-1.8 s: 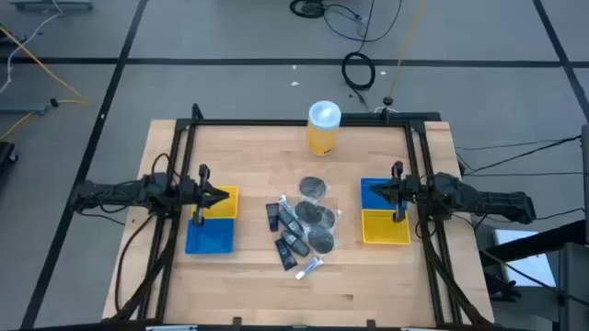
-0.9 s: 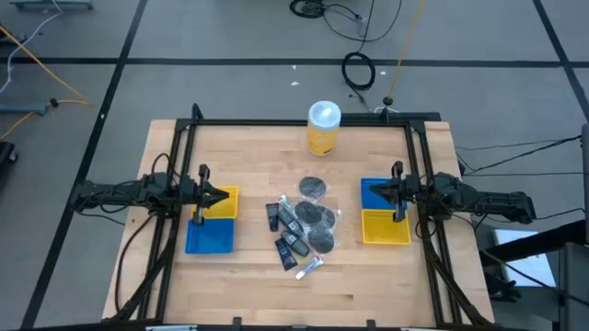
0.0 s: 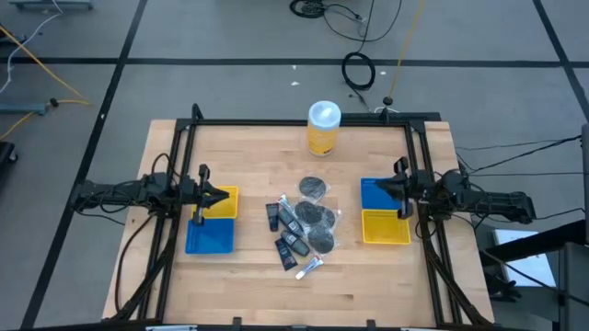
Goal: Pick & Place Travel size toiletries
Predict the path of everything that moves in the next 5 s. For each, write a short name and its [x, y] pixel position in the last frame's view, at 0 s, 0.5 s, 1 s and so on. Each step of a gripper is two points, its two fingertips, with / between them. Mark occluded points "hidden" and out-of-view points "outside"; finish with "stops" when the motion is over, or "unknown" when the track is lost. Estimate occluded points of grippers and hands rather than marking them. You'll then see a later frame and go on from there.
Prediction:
small white toothpaste tube: [309, 268] [309, 268] [309, 268] [309, 268] [309, 268] [309, 268] [316, 265] [345, 253] hidden hidden hidden
robot's left gripper: [230, 194]/[230, 196] [230, 194]/[230, 196] [230, 194]/[230, 195] [224, 188]/[224, 189] [228, 204]/[228, 206] [233, 204]/[233, 206] stops
robot's right gripper: [374, 185]/[374, 185] [363, 213]/[363, 213] [332, 246]/[330, 241] [313, 277]/[307, 263] [307, 278]/[300, 264] [309, 275]/[303, 264] [309, 273]/[307, 269] [341, 253]/[341, 251] [382, 229]/[382, 227] [383, 228]/[384, 222] [362, 232]/[364, 223]

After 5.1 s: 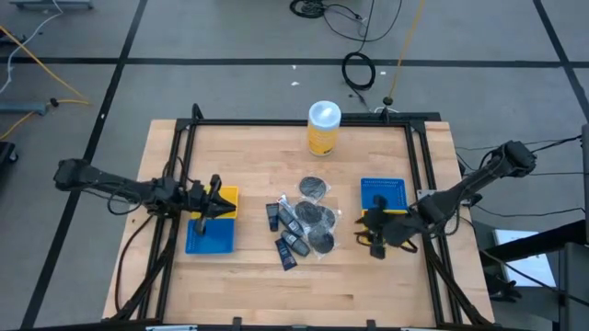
dark navy tube: [285, 254] [285, 254] [285, 254] [285, 254] [284, 252] [270, 241] [253, 227] [237, 212] hidden hidden hidden
robot's left gripper: [238, 209]/[237, 210] [262, 224]/[262, 225] [285, 256]/[284, 257] [293, 244]/[285, 258] [285, 243]/[278, 255] [283, 249]/[281, 254] [273, 254]/[272, 258] [230, 208]/[231, 212] [208, 197]/[208, 201] [212, 204]/[212, 208] [213, 198]/[215, 211]
robot's right gripper: [352, 233]/[352, 224] [328, 250]/[327, 242] [318, 265]/[318, 260] stops

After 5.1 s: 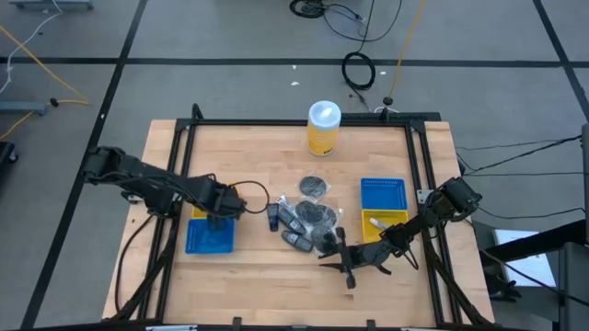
small gray bottle: [297, 241] [297, 241] [297, 241] [297, 241] [297, 241] [297, 242] [318, 231] [346, 214] hidden hidden hidden
robot's left gripper: [212, 196]/[216, 211] [261, 204]/[264, 221] [291, 232]/[291, 249] [290, 242]/[290, 259] [278, 223]/[283, 238] stops
robot's right gripper: [319, 265]/[318, 260] [319, 265]/[318, 260] [317, 266]/[316, 260] [305, 261]/[304, 245] [296, 252]/[298, 233] [295, 251]/[296, 236] [312, 253]/[312, 240] [373, 198]/[378, 187] [377, 199]/[379, 188] [371, 199]/[373, 186] [373, 194]/[378, 179]

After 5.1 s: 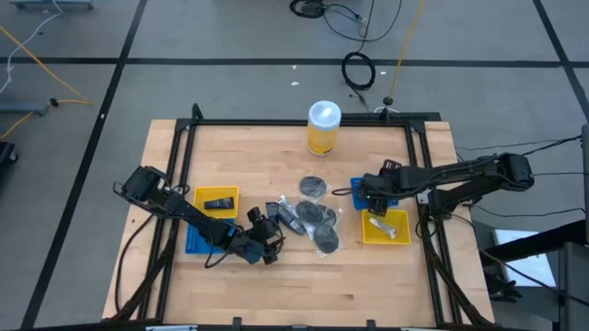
plastic-wrapped dark disc: [309, 212] [309, 212] [309, 212] [309, 212] [309, 212] [309, 212] [309, 212] [308, 209] [306, 213] [303, 221] [301, 227]
robot's left gripper: [280, 223]/[286, 237] [280, 223]/[286, 237] [280, 223]/[286, 237] [281, 220]/[286, 235] [283, 225]/[288, 239] [284, 226]/[288, 242] [284, 226]/[288, 241] [284, 226]/[288, 241] [284, 226]/[288, 241] [291, 229]/[293, 246] [299, 218]/[300, 235]
robot's right gripper: [373, 193]/[378, 179] [389, 190]/[391, 188] [402, 190]/[402, 190] [381, 183]/[381, 183] [323, 221]/[323, 221] [314, 234]/[314, 226] [315, 226]/[315, 214] [316, 222]/[314, 212] [314, 214]/[314, 214] [310, 223]/[310, 223] [309, 233]/[309, 233]

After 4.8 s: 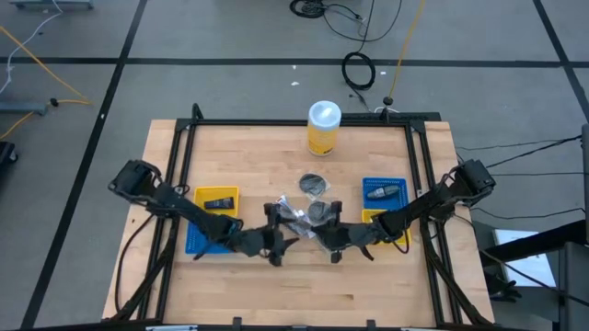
plastic-wrapped dark disc: [301, 226] [301, 227] [300, 229] [260, 240] hidden hidden hidden hidden [212, 239] stops
robot's left gripper: [298, 220]/[300, 237] [299, 220]/[299, 237] [298, 230]/[298, 232] [261, 240]/[261, 241] [211, 235]/[211, 239] [208, 237]/[208, 240] [207, 236]/[207, 236] [248, 234]/[248, 235] [280, 239]/[280, 240] [283, 232]/[283, 232] [284, 232]/[284, 233]
robot's right gripper: [309, 228]/[309, 228] [309, 233]/[309, 233] [310, 232]/[310, 231] [314, 238]/[314, 228] [315, 237]/[315, 228] [315, 237]/[315, 228] [315, 237]/[315, 228] [315, 235]/[315, 226] [311, 238]/[311, 228] [301, 230]/[304, 214] [302, 222]/[306, 210]

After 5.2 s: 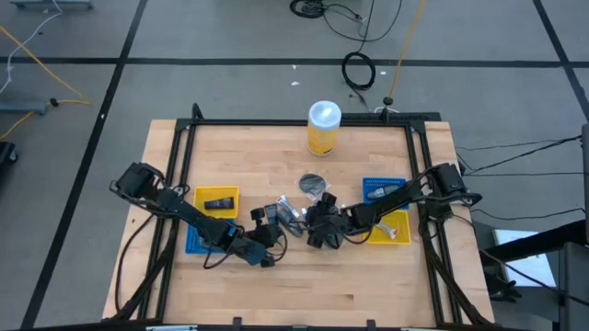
robot's left gripper: [284, 232]/[284, 232] [284, 232]/[284, 233] [284, 232]/[284, 233] [284, 232]/[284, 234] [284, 232]/[284, 233] [284, 231]/[285, 232] [285, 231]/[285, 232] [285, 231]/[285, 233] [285, 231]/[285, 232] [278, 219]/[279, 221] [267, 229]/[266, 234]
robot's right gripper: [304, 223]/[308, 211] [303, 222]/[305, 217] [307, 229]/[308, 223] [373, 226]/[373, 220] [378, 229]/[378, 224] [378, 235]/[380, 224] [365, 234]/[367, 222] [328, 239]/[327, 225] [310, 242]/[310, 229] stops

